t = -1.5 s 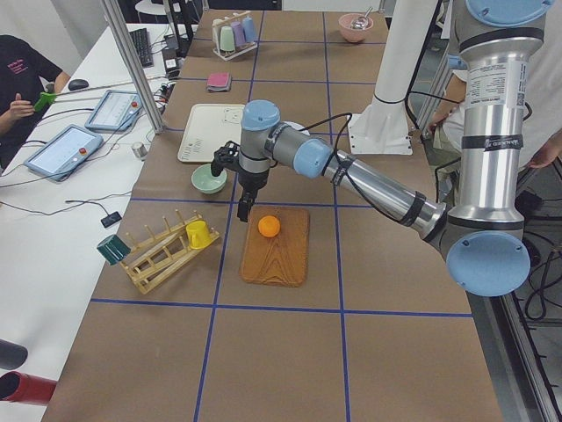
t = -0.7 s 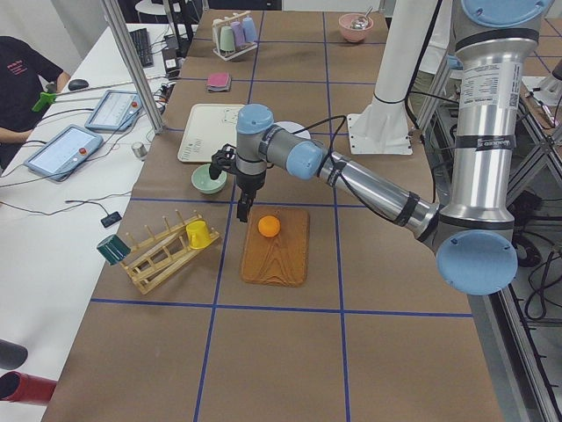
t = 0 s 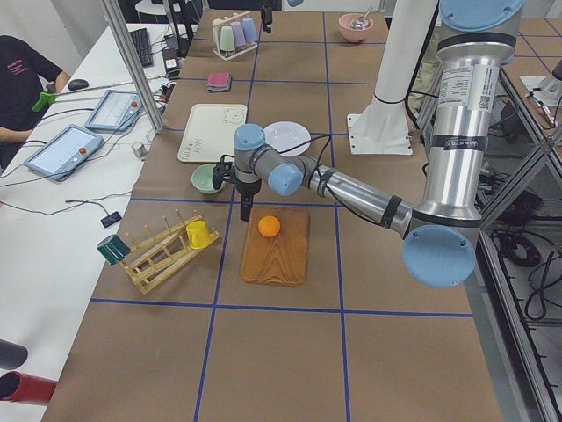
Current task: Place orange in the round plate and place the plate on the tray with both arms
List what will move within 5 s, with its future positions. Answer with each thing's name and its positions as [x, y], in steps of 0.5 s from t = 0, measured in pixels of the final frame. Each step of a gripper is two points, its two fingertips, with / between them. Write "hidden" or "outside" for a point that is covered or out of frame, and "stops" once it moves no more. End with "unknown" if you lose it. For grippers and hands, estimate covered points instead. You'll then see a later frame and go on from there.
orange: [269, 226] [269, 226] [269, 226] [269, 226] [269, 221] [269, 216] [269, 208] [272, 175] [275, 142] [278, 137] [282, 136]
left gripper: [244, 221]/[247, 215] [250, 226]/[252, 218] [255, 230]/[257, 221] [260, 235]/[262, 225] [263, 231]/[264, 220] [264, 226]/[266, 214] [267, 218]/[268, 205] [271, 184]/[272, 172] [275, 151]/[276, 140] [278, 144]/[279, 133] [282, 141]/[282, 131]
right gripper: [268, 33]/[268, 30] [268, 43]/[269, 40] [269, 53]/[270, 49] [270, 63]/[270, 59] [269, 65]/[270, 61] [268, 66]/[269, 62] [268, 69]/[269, 64] [276, 87]/[277, 82] [284, 105]/[284, 100] [286, 112]/[286, 107] [288, 118]/[288, 113]

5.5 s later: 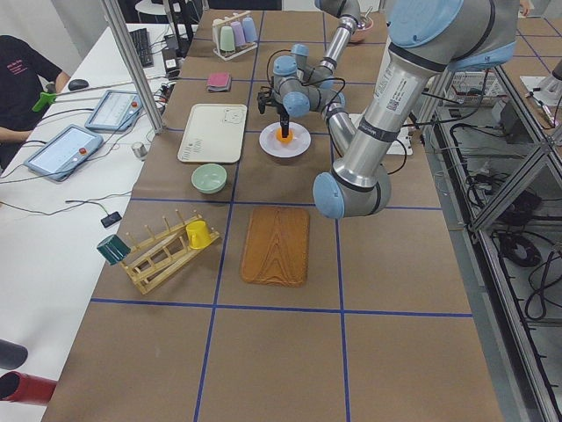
orange: [284, 135] [284, 141] [284, 147] [284, 150] [285, 152] [285, 153] [285, 154] [285, 155] [280, 151] [267, 145] [247, 138]
round white plate: [284, 139] [284, 141] [284, 142] [284, 144] [285, 145] [285, 146] [285, 146] [285, 147] [282, 144] [270, 139] [252, 132]
left gripper: [284, 138]/[285, 128] [281, 138]/[282, 129] [277, 137]/[278, 129] [271, 140]/[272, 132] [266, 142]/[267, 135] [266, 142]/[267, 135] [265, 142]/[266, 135] [265, 142]/[266, 135] [265, 142]/[265, 135] [259, 149]/[261, 143] [250, 160]/[253, 155]
right gripper: [289, 124]/[289, 119] [288, 124]/[288, 120] [288, 125]/[288, 121] [287, 124]/[287, 121] [286, 124]/[286, 120] [286, 124]/[286, 121] [286, 125]/[286, 121] [286, 125]/[286, 121] [283, 122]/[283, 118] [273, 117]/[273, 113] [258, 111]/[257, 108]

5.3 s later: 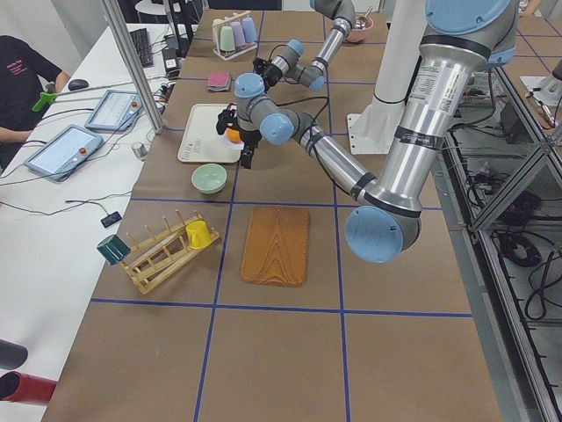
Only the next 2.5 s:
orange: [234, 134] [224, 131] [214, 129] [210, 126] stops
round white plate: [240, 127] [230, 125] [220, 123] stops
left gripper: [244, 168]/[248, 163] [243, 169]/[247, 164] [242, 170]/[246, 165] [241, 171]/[245, 166] [240, 178]/[243, 173] [238, 194]/[242, 189]
right gripper: [248, 107]/[247, 104] [240, 106]/[239, 102] [232, 104]/[231, 101] [231, 99]/[229, 95] [236, 86]/[235, 81] [241, 70]/[243, 66]

